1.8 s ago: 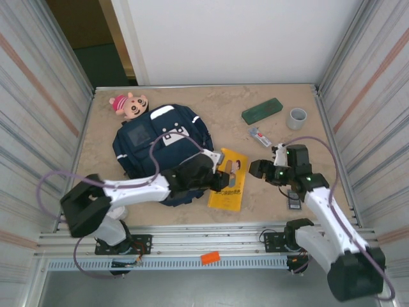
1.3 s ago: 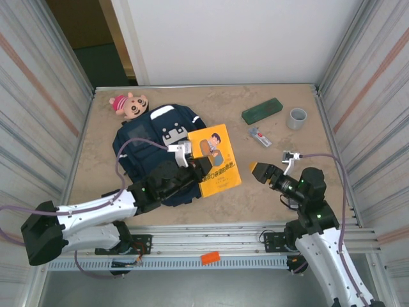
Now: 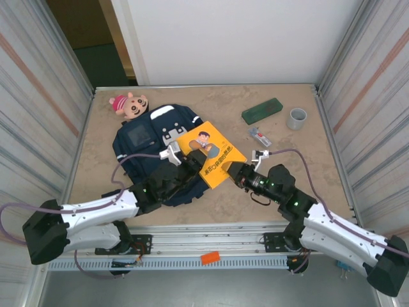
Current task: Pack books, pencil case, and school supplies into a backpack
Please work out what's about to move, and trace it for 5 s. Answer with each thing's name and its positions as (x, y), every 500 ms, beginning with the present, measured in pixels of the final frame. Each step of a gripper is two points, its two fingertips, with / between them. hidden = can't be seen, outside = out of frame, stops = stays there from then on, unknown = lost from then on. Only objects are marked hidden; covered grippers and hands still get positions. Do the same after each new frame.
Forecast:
yellow book: (212, 154) (249, 146) (241, 151) (242, 155) (243, 158) (228, 163) (213, 166) (207, 161) hidden hidden (198, 151)
navy blue backpack: (166, 153) (166, 153) (165, 153) (166, 153) (178, 158) (183, 160) (187, 161) (187, 161) (187, 161) (192, 163) (197, 165)
robot's left gripper: (203, 153)/(205, 149) (177, 148)/(196, 150) (176, 159)/(194, 171) (186, 159)/(189, 161) (197, 141)/(198, 142) (197, 138)/(198, 139) (198, 137)/(198, 138) (199, 135)/(199, 135) (200, 134)/(201, 134) (198, 138)/(199, 138) (213, 160)/(214, 161)
robot's right gripper: (224, 165)/(225, 166) (257, 155)/(258, 157) (253, 159)/(255, 160) (252, 162)/(253, 164) (254, 166)/(256, 167) (234, 186)/(236, 187) (223, 174)/(225, 175) (207, 162)/(209, 163) (195, 155)/(197, 156) (207, 162)/(219, 172) (238, 170)/(254, 170)

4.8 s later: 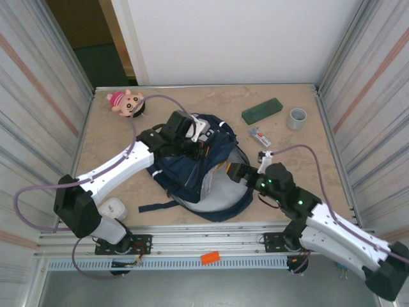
navy blue backpack: (200, 166) (192, 162) (192, 162) (190, 157) (192, 150) (193, 144) (194, 140) (198, 140) (200, 140) (199, 143) (197, 147)
robot's left gripper: (205, 147)/(206, 147) (210, 168)/(223, 173) (161, 155)/(177, 153) (149, 165)/(165, 161) (148, 166)/(163, 161) (153, 162)/(166, 160) (153, 166)/(166, 169) (158, 167)/(170, 170) (168, 165)/(168, 165) (183, 167)/(183, 168) (199, 181)/(200, 181)
robot's right gripper: (228, 166)/(242, 170) (236, 180)/(255, 171) (211, 201)/(224, 180) (205, 197)/(208, 185) (217, 173)/(217, 172) (218, 156)/(218, 156) (219, 156)/(219, 155) (221, 150)/(221, 149) (224, 151)/(224, 150) (220, 156)/(220, 155) (215, 166)/(220, 160)

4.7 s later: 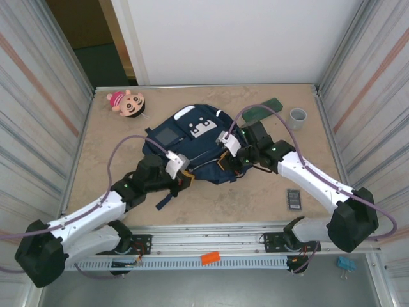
navy blue backpack: (198, 145) (196, 149) stops
robot's left gripper: (194, 175)/(194, 175) (196, 183)/(196, 184) (195, 194)/(195, 194) (216, 197)/(219, 199) (209, 179)/(218, 198) (202, 181)/(205, 194) (211, 190)/(212, 191) (215, 189)/(215, 190) (214, 186)/(214, 187) (213, 184)/(213, 185) (211, 185)/(211, 186)
robot's right gripper: (218, 162)/(218, 161) (224, 153)/(236, 151) (231, 171)/(235, 174) (231, 166)/(233, 168) (239, 157)/(247, 159) (236, 180)/(244, 180) (231, 190)/(238, 191) (222, 187)/(230, 188) (230, 183)/(231, 183) (235, 180)/(235, 180) (228, 179)/(234, 180)

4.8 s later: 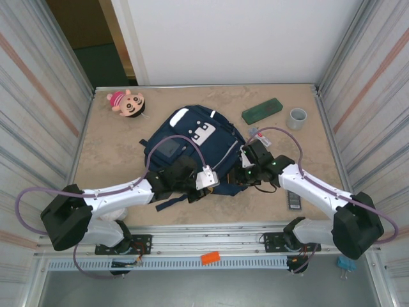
navy blue backpack: (197, 152) (196, 152) (194, 152) (191, 153) (188, 155) (186, 156) (187, 160) (187, 164) (187, 165) stops
robot's left gripper: (212, 186)/(212, 186) (208, 185)/(208, 186) (199, 182)/(199, 183) (206, 180)/(211, 196) (213, 185)/(213, 185) (196, 179)/(200, 195) (209, 185)/(210, 186) (194, 193)/(194, 194) (193, 196)/(193, 197) (175, 160)/(191, 176) (150, 177)/(165, 175)
robot's right gripper: (230, 179)/(236, 179) (229, 180)/(231, 180) (239, 176)/(240, 176) (226, 185)/(227, 185) (235, 179)/(236, 179) (222, 186)/(223, 186) (228, 181)/(229, 181) (235, 165)/(236, 165) (236, 159)/(237, 159) (239, 140)/(251, 141) (227, 172)/(235, 174)

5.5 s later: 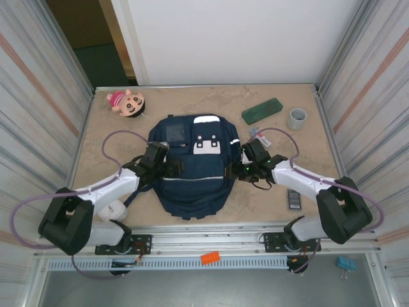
navy blue backpack: (194, 164) (197, 165) (197, 164) (197, 163) (196, 163) (192, 167) (188, 168) (187, 169) (189, 167) (195, 163) (200, 161)
robot's left gripper: (163, 165)/(179, 164) (180, 159)/(191, 173) (200, 171)/(202, 189) (214, 175)/(214, 195) (212, 180)/(213, 181) (194, 172)/(194, 173) (188, 173)/(188, 173) (188, 173)/(188, 173) (188, 169)/(188, 169) (206, 167)/(206, 167) (211, 167)/(212, 168)
robot's right gripper: (227, 173)/(238, 175) (237, 157)/(248, 157) (240, 162)/(252, 162) (241, 164)/(253, 164) (241, 163)/(253, 162) (235, 163)/(247, 157) (226, 173)/(231, 162) (222, 172)/(223, 170) (222, 172)/(222, 172) (222, 178)/(222, 178) (218, 179)/(222, 179)

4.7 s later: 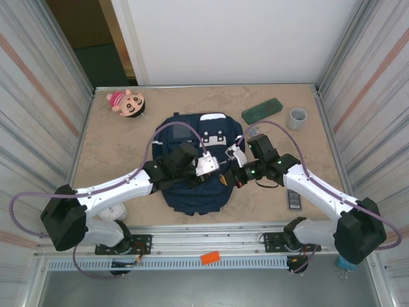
navy blue backpack: (198, 162) (201, 161) (197, 161) (197, 159) (203, 158) (209, 158) stops
robot's left gripper: (208, 167)/(208, 167) (214, 167)/(214, 168) (212, 170)/(212, 170) (210, 164)/(217, 174) (204, 175)/(215, 177) (183, 158)/(193, 158) (204, 178)/(215, 178) (220, 182)/(231, 179) (217, 175)/(224, 172) (217, 174)/(218, 173) (195, 181)/(196, 181)
robot's right gripper: (221, 180)/(221, 180) (220, 171)/(227, 174) (224, 165)/(226, 168) (227, 159)/(228, 160) (227, 157)/(228, 158) (225, 164)/(226, 165) (224, 163)/(225, 164) (223, 163)/(224, 164) (220, 164)/(221, 165) (220, 165)/(220, 166) (228, 157)/(229, 158)

